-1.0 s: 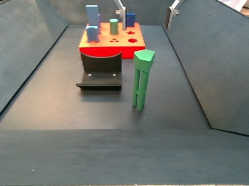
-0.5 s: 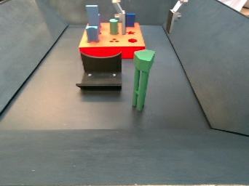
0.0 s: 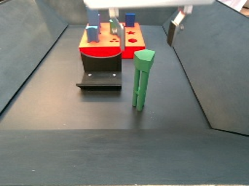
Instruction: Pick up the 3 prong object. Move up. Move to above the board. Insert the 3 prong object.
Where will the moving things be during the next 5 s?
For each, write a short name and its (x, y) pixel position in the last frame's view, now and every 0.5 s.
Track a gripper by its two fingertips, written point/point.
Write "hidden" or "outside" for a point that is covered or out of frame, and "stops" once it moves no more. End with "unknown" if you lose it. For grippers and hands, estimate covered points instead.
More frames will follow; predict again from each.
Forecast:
green three-prong object: (142, 76) (142, 76) (142, 76) (144, 76) (147, 75) (149, 75) (150, 64) (145, 44) (135, 20) (135, 13) (136, 7)
gripper: (126, 49)/(167, 46) (129, 68)/(165, 61) (130, 71)/(165, 62) (133, 72)/(167, 62) (144, 69)/(159, 64) (145, 68)/(160, 63) (146, 58)/(161, 54) (142, 35)/(158, 31) outside outside outside

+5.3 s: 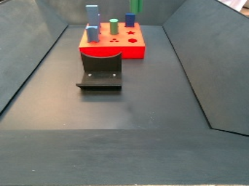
green three-prong object: (136, 3) hidden hidden hidden (126, 1) (118, 5) (113, 11) (110, 15) (110, 17) (114, 17) (113, 20)
gripper: outside outside outside outside outside outside outside (104, 2)/(112, 4) (104, 3)/(112, 5) (111, 3)/(118, 5) (108, 4)/(116, 6)

